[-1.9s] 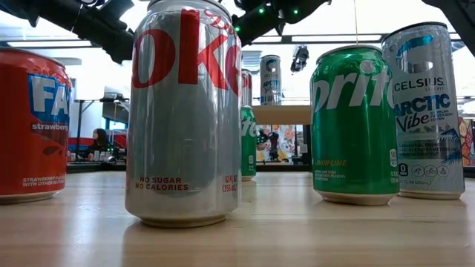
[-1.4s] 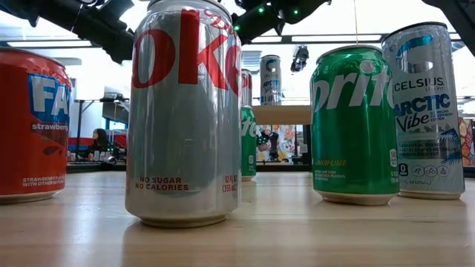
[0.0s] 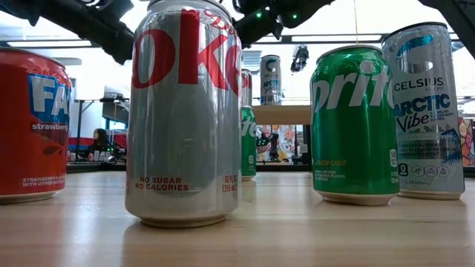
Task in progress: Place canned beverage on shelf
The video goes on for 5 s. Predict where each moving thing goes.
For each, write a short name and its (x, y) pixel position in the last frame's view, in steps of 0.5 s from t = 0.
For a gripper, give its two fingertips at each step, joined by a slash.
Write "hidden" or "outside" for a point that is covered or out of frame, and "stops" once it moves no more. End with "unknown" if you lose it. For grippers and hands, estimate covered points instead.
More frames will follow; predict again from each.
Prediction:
robot's left gripper: (153, 57)/(153, 57) (151, 64)/(151, 64) (153, 72)/(153, 72) (160, 75)/(160, 75) (159, 74)/(159, 74) (160, 74)/(160, 74) (164, 73)/(164, 73) (163, 72)/(163, 72) (163, 54)/(163, 54) (168, 29)/(168, 29) (177, 20)/(177, 20)
robot's right gripper: (194, 62)/(194, 62) (209, 40)/(209, 40) (208, 41)/(208, 41) (207, 43)/(207, 43) (194, 57)/(194, 57) (187, 61)/(188, 61) (188, 65)/(188, 65) (189, 65)/(189, 65) (193, 54)/(193, 55) (215, 32)/(215, 32) (249, 20)/(249, 20)

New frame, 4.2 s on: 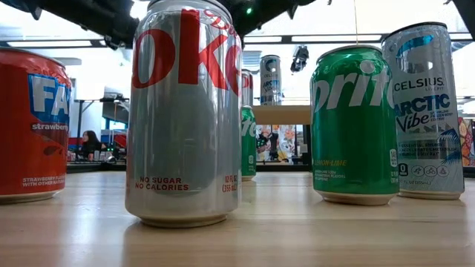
robot's left gripper: (165, 45)/(165, 45) (171, 27)/(171, 27) (179, 16)/(179, 16) (180, 14)/(180, 14) stops
robot's right gripper: (198, 46)/(198, 46) (227, 25)/(227, 25) (271, 18)/(271, 18) (344, 20)/(344, 20) (383, 4)/(383, 4) outside outside outside outside/(386, 3) outside/(384, 5) outside/(381, 14)

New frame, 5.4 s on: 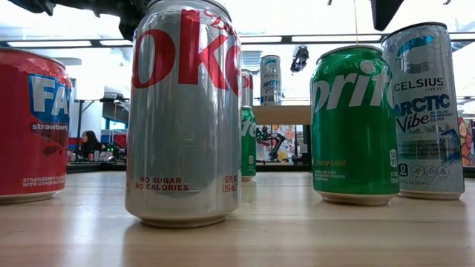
silver Celsius Arctic Vibe can: (425, 111) (425, 111) (425, 111) (424, 112) (423, 112) (421, 106) (405, 67) (360, 27) (304, 23) (282, 41) (276, 51)
robot's left gripper: (180, 12)/(180, 12) (180, 12)/(180, 12) (180, 12)/(180, 12) (180, 12)/(180, 12) (180, 12)/(180, 12) (180, 11)/(180, 11) (182, 13)/(182, 13) (182, 12)/(182, 12) (182, 4)/(182, 4) (182, 1)/(182, 1) outside
robot's right gripper: outside/(380, 27) (437, 16)/(389, 47) (439, 13)/(390, 47) (440, 39)/(390, 67) (435, 48)/(395, 73) (429, 46)/(398, 68) (413, 9)/(388, 35) outside outside/(308, 2) (287, 15)/(283, 25) (280, 25)/(281, 35)

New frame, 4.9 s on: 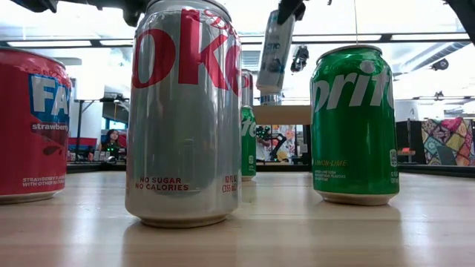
silver Celsius Arctic Vibe can: (275, 50) (278, 55) (275, 65) (276, 68) stops
robot's right gripper: (280, 23)/(279, 33) (280, 29)/(283, 39) (276, 38)/(279, 48) (276, 45)/(281, 52) (276, 45)/(281, 53) (275, 44)/(281, 52) (274, 44)/(282, 53) (274, 45)/(282, 53) (274, 45)/(282, 54) (272, 48)/(281, 57) (270, 47)/(280, 55)

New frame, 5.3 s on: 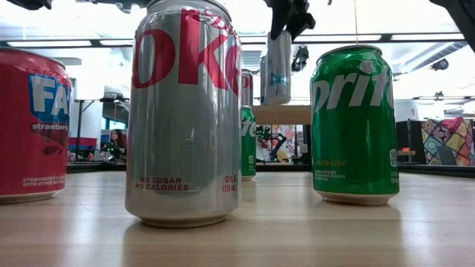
robot's left gripper: outside outside outside outside (235, 21)/(235, 21) (252, 33)/(252, 33) (254, 40)/(254, 40) (259, 49)/(259, 49) stops
robot's right gripper: (274, 39)/(283, 48) (269, 9)/(277, 20) outside (304, 15)/(304, 15) (307, 48)/(307, 48) (300, 33)/(300, 34) (288, 51)/(288, 51) (285, 62)/(285, 62) stops

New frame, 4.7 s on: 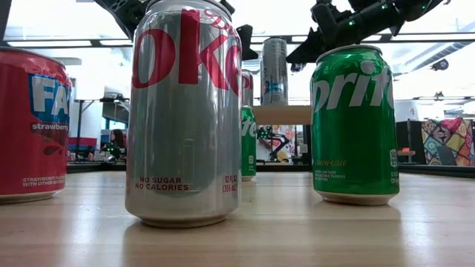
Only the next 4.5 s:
robot's left gripper: (256, 52)/(256, 52) (260, 53)/(260, 53) (263, 52)/(263, 52) (257, 55)/(257, 55) (258, 56)/(258, 56) (260, 59)/(260, 59) (264, 60)/(264, 60) (266, 55)/(266, 54) (259, 60)/(259, 60) (257, 62)/(257, 62)
robot's right gripper: (286, 59)/(286, 59) (286, 59)/(286, 60) (286, 59)/(286, 60) (293, 52)/(294, 52) (288, 63)/(288, 63) (287, 65)/(287, 65) (288, 67)/(289, 67) (290, 69)/(290, 69) (290, 68)/(290, 68) (288, 64)/(288, 64)

